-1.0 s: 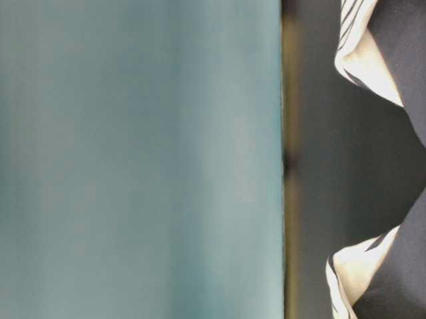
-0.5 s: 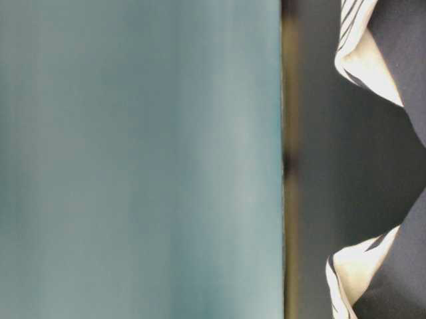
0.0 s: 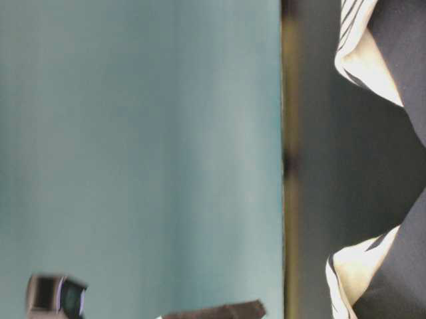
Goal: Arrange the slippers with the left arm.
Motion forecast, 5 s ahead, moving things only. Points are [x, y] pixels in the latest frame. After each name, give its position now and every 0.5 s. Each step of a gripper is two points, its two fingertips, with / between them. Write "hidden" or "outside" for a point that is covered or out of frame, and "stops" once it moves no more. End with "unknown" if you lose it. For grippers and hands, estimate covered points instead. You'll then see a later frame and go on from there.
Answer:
navy slipper with striped strap: [386, 274] [386, 274] [372, 272] [335, 268] [332, 247] [372, 244] [380, 236] [382, 226] [383, 229] [381, 231] [380, 231]
black two-finger gripper: [265, 310]/[261, 306] [347, 302]/[343, 300] [349, 290]/[345, 287] [311, 268]/[308, 265] [297, 234]/[293, 233] [330, 231]/[326, 230] [339, 225]/[335, 224] [344, 216]/[340, 215] [348, 216]/[342, 213] [362, 215]/[337, 209] [313, 147]/[269, 123]

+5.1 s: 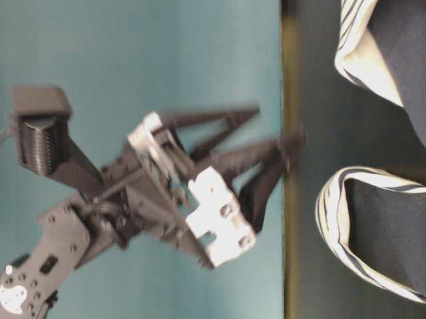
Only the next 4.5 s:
navy slipper with striped strap: [389, 52] [389, 52] [389, 52] [345, 55] [284, 78] [307, 105] [336, 111] [354, 108] [375, 108] [375, 108]
black two-finger gripper: [305, 136]/[259, 110] [372, 31]/[311, 6] [382, 15]/[354, 3] [327, 26]/[321, 24] [271, 77]/[268, 77] [292, 113]/[288, 115] [313, 121]/[309, 124] [320, 116]/[312, 123] [317, 107]/[297, 125] [263, 98]/[256, 104]

